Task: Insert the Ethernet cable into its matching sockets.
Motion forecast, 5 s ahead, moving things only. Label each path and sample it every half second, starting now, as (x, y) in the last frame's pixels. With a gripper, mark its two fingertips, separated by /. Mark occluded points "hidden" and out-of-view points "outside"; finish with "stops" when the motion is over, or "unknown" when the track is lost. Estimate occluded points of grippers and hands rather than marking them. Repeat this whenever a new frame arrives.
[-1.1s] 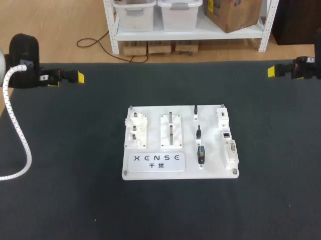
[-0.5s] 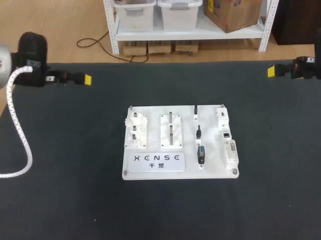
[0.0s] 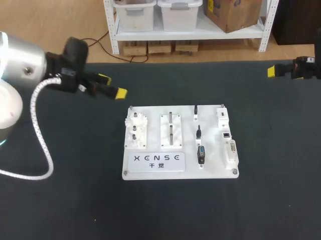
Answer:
black Ethernet cable plug: (199, 133) (199, 133) (199, 133) (199, 133) (199, 133) (199, 133) (199, 133) (199, 133) (199, 133) (199, 131) (202, 126)
robot's left gripper: (108, 82)/(123, 93) (136, 96)/(139, 118) (145, 106)/(142, 131) (145, 111)/(145, 136) stops
robot's right gripper: (270, 74)/(292, 76) (270, 74)/(292, 76) (270, 74)/(292, 76) (270, 74)/(292, 76) (258, 78)/(280, 78) (211, 92)/(237, 92) (191, 119)/(220, 117) (186, 133)/(216, 130) (191, 134)/(210, 132) (197, 133)/(202, 132) (198, 126)/(202, 126)

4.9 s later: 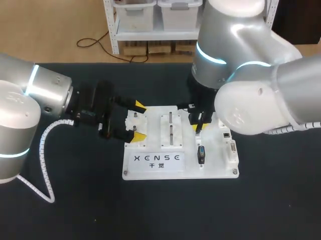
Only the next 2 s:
black Ethernet cable plug: (199, 127) (212, 122) (226, 125) (228, 126) (228, 127)
robot's right gripper: (197, 128)/(201, 128) (210, 123)/(214, 122) (224, 125)/(228, 125) (227, 126)/(231, 126) (226, 127)/(230, 127)

